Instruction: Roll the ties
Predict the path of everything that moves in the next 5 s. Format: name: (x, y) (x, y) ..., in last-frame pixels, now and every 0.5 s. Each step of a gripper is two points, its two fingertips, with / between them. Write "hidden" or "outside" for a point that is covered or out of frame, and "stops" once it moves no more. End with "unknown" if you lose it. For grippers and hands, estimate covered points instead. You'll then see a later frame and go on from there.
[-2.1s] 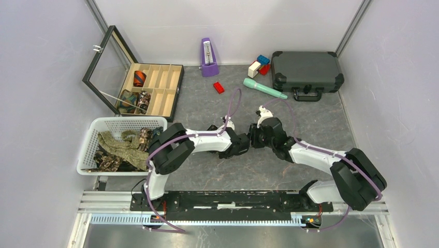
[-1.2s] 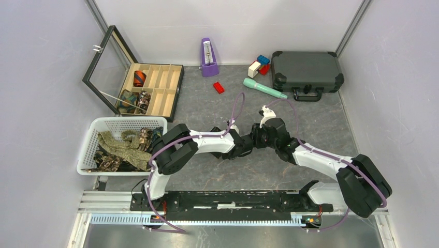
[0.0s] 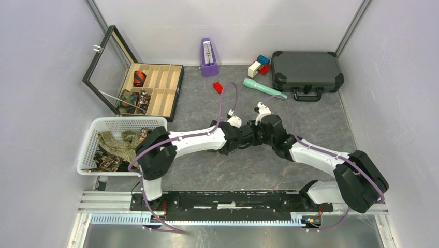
robot's left gripper: (204, 139)/(217, 146) (196, 133)/(212, 138) (175, 136)/(191, 135) (177, 135)/(193, 134) (179, 137)/(194, 135) (185, 140)/(199, 138) (188, 138)/(203, 136) (189, 135)/(204, 133) (193, 136)/(206, 134) stops
robot's right gripper: (240, 138)/(245, 137) (228, 137)/(234, 135) (204, 139)/(214, 136) (202, 137)/(210, 135) (203, 136)/(210, 135) (208, 137)/(214, 136) (210, 136)/(216, 136) (211, 135)/(217, 135) (211, 135)/(217, 134) (207, 132)/(214, 131) (205, 131)/(212, 131)

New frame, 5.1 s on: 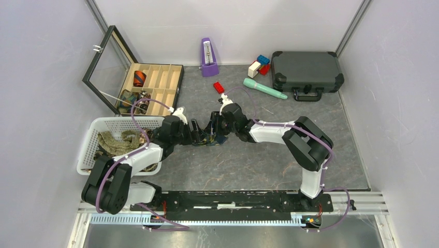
blue and gold patterned tie: (209, 139) (208, 139) (203, 140) (202, 140) (202, 140) (202, 140) (202, 139) (201, 137) (200, 134) (200, 132) (201, 129)
robot's left gripper: (194, 137)/(206, 135) (194, 138)/(206, 136) (186, 133)/(200, 131) (181, 132)/(193, 129) (177, 134)/(190, 130) (176, 134)/(188, 131) (178, 136)/(192, 133) (181, 137)/(196, 134) (184, 135)/(198, 131) (185, 133)/(198, 130) (188, 130)/(199, 127)
robot's right gripper: (205, 131)/(211, 131) (205, 131)/(211, 130) (205, 132)/(211, 132) (204, 134)/(213, 133) (193, 132)/(203, 130) (194, 135)/(203, 134) (197, 136)/(203, 135) (203, 135)/(209, 134) (201, 132)/(208, 131) (204, 126)/(210, 125) (206, 126)/(210, 125)

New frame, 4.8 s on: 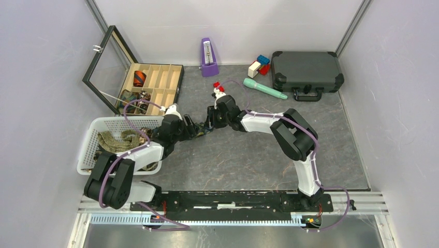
blue and gold patterned tie: (201, 129) (201, 128) (207, 127) (212, 135) (217, 142) (220, 146) (216, 145) (212, 142) stops
robot's left gripper: (187, 131)/(198, 128) (190, 127)/(199, 125) (197, 126)/(206, 126) (202, 129)/(211, 131) (208, 138)/(215, 139) (211, 142)/(219, 144) (206, 138)/(214, 142) (203, 136)/(211, 141) (201, 136)/(213, 142) (202, 134)/(216, 142) (202, 133)/(217, 140)
robot's right gripper: (206, 125)/(211, 124) (207, 126)/(210, 125) (224, 129)/(229, 128) (229, 127)/(234, 125) (223, 133)/(226, 132) (231, 145)/(234, 143) (241, 147)/(245, 146) (233, 149)/(237, 148) (231, 147)/(234, 146) stops

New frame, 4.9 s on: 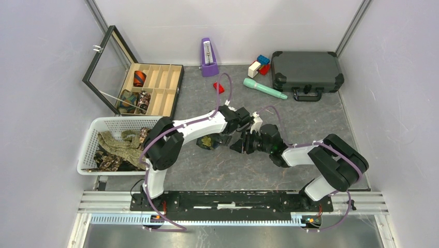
blue and gold patterned tie: (212, 141) (207, 141) (205, 140) (205, 138) (206, 137) (206, 136) (215, 138) (228, 141) stops
robot's left gripper: (202, 133)/(217, 141) (199, 132)/(216, 138) (180, 139)/(195, 139) (187, 138)/(196, 139) (185, 132)/(201, 133) (185, 131)/(198, 132) (201, 133)/(206, 134) (213, 135)/(227, 138) (201, 125)/(218, 126) (180, 134)/(197, 132) (185, 133)/(201, 131)
robot's right gripper: (230, 147)/(234, 146) (230, 146)/(234, 144) (228, 144)/(232, 143) (228, 146)/(232, 144) (227, 143)/(231, 141) (228, 143)/(233, 141) (236, 142)/(240, 140) (245, 144)/(251, 142) (232, 137)/(237, 135) (213, 132)/(216, 132) (215, 132)/(218, 132)

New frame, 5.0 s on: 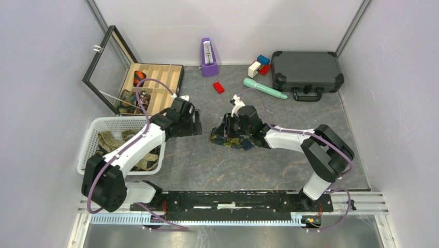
blue and gold patterned tie: (230, 140) (231, 138) (235, 133) (237, 130) (237, 130) (237, 131) (237, 131) (238, 131) (238, 131) (230, 134) (218, 137)
robot's left gripper: (185, 133)/(201, 131) (193, 133)/(208, 131) (203, 131)/(218, 131) (204, 127)/(219, 128) (215, 112)/(228, 115) (219, 114)/(231, 117) (221, 118)/(231, 120) (223, 120)/(232, 122) (227, 121)/(231, 122) (219, 122)/(225, 124) (203, 123)/(208, 125)
robot's right gripper: (216, 132)/(218, 131) (218, 133)/(220, 133) (221, 133)/(223, 133) (220, 128)/(226, 127) (226, 119)/(229, 119) (231, 118)/(233, 118) (232, 121)/(234, 121) (233, 123)/(234, 123) (233, 123)/(234, 123) (245, 126)/(247, 126) (260, 136)/(262, 136)

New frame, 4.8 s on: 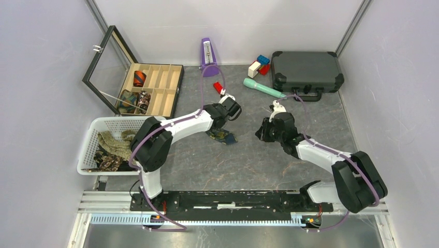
blue and gold patterned tie: (221, 135) (215, 140) hidden hidden hidden hidden hidden hidden (202, 148) stops
robot's left gripper: (210, 123)/(215, 125) (201, 125)/(204, 129) (203, 134)/(207, 138) (201, 139)/(206, 144) (203, 142)/(210, 147) (202, 143)/(215, 151) (201, 138)/(218, 145) (185, 147)/(190, 148) (182, 143)/(187, 143) (185, 139)/(199, 139) (178, 146)/(195, 141)
robot's right gripper: (256, 133)/(258, 133) (262, 136)/(264, 137) (263, 137)/(266, 137) (264, 139)/(266, 139) (263, 140)/(265, 140) (253, 135)/(256, 135) (240, 132)/(242, 132) (209, 121)/(210, 120) (200, 128)/(201, 127) (207, 140)/(208, 139) (206, 139)/(207, 138)

